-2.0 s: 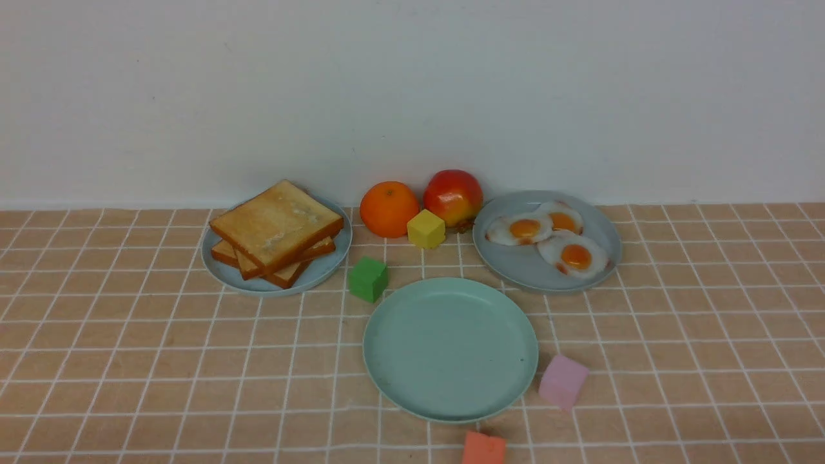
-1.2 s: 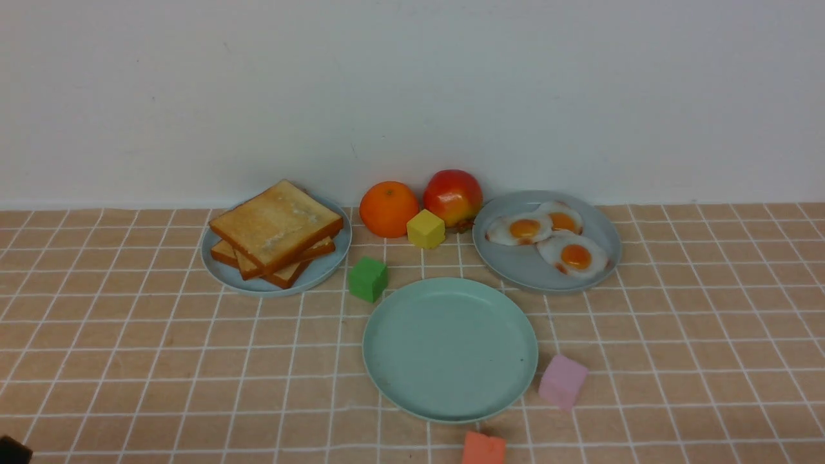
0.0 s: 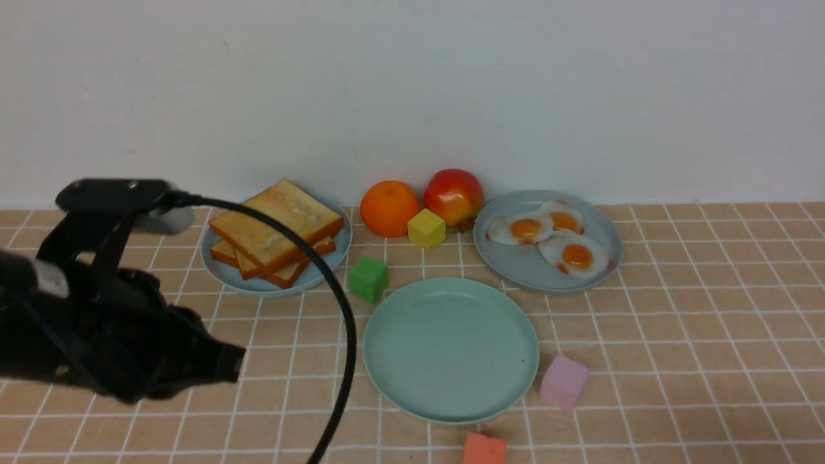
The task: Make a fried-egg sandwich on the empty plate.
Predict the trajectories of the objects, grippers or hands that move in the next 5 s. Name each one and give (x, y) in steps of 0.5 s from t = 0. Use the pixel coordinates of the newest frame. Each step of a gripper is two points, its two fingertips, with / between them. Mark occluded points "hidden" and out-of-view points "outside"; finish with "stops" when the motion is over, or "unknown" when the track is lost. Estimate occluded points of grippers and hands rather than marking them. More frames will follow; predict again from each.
toast slice: (276, 227) (276, 227) (276, 227) (277, 226) (288, 199) (335, 235) (390, 289) (444, 344) (455, 354) stops
robot's left gripper: (221, 366)/(221, 366) (267, 263)/(267, 263) (264, 230)/(293, 250) (267, 248)/(290, 267) (278, 230)/(286, 236) (435, 350)/(441, 358) (448, 370)/(455, 381) (424, 322)/(465, 362) (267, 231)/(267, 231) (200, 335)/(200, 335) (200, 335)/(200, 335)
robot's right gripper: outside outside outside outside outside outside outside outside (661, 302)/(697, 307) (542, 231)/(567, 241) (531, 228)/(555, 239)

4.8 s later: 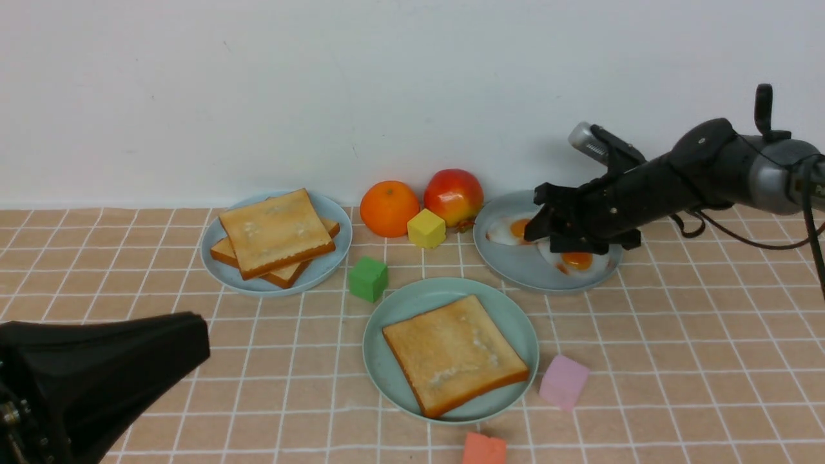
robot's right gripper: (526, 233)/(550, 244) (538, 216)/(561, 228) (535, 217)/(558, 229) (532, 216)/(555, 228) (528, 216)/(550, 228) (530, 225)/(545, 232) (536, 211)/(555, 213) (518, 255)/(527, 216) (521, 256)/(528, 214) (518, 247)/(522, 214) (523, 237)/(524, 229)

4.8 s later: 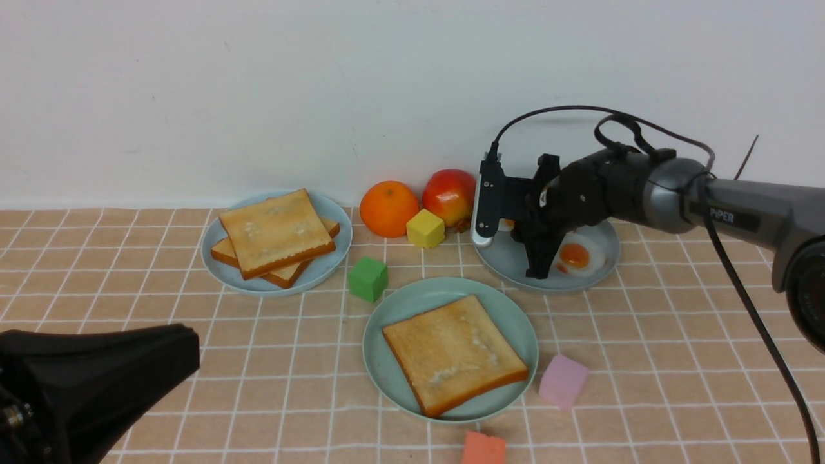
fried egg: (508, 224) (524, 209) (531, 206) (501, 247) (470, 289) (458, 317) (458, 338) (457, 345) stops
robot's left gripper: (188, 345)/(192, 348) (187, 344)/(191, 347) (183, 347)/(187, 350) (159, 381)/(164, 384) (159, 382)/(164, 385) (159, 382)/(164, 385) (159, 383)/(165, 386) (243, 448)/(243, 448) (301, 282)/(301, 282) (271, 233)/(274, 235) (288, 222)/(309, 248)
robot's right gripper: (520, 240)/(521, 226) (539, 219)/(541, 211) (553, 189)/(557, 181) (491, 302)/(495, 291) (465, 306)/(469, 297) (465, 317)/(470, 307) (445, 357)/(474, 318) (629, 335)/(650, 316) outside outside outside

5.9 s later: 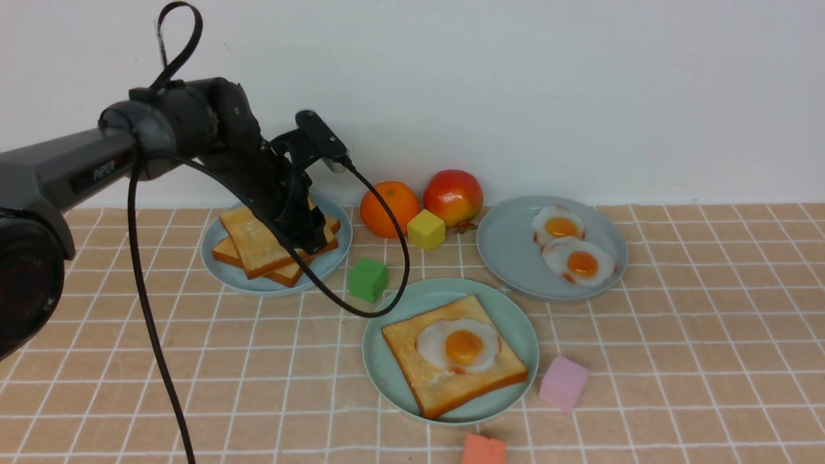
toast slice: (277, 233) (277, 232) (298, 237) (394, 281) (418, 309) (442, 336) (451, 346) stops
robot's left gripper: (303, 223)/(320, 246) (308, 232)/(321, 252) (309, 199)/(313, 203) (475, 294)/(479, 299) (503, 351)/(506, 357) (504, 352)/(511, 365) (506, 320)/(528, 344) (485, 231)/(485, 231) (243, 402)/(243, 402) outside outside

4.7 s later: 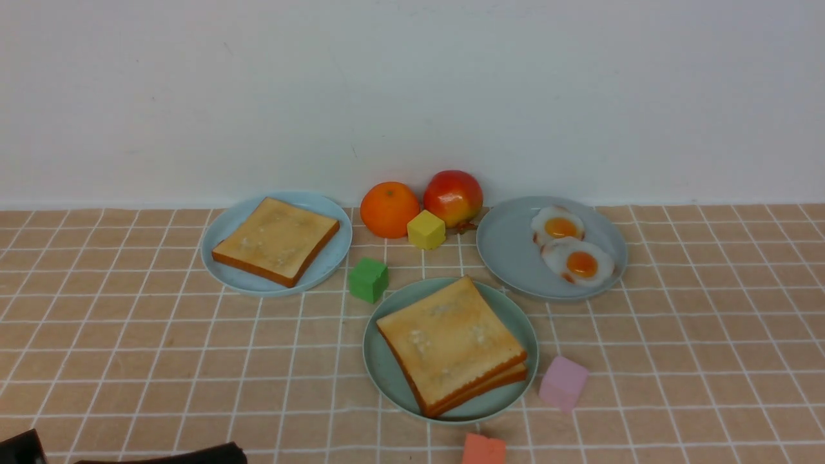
robot's left gripper: outside outside outside outside outside outside (94, 380)/(94, 380) outside stops

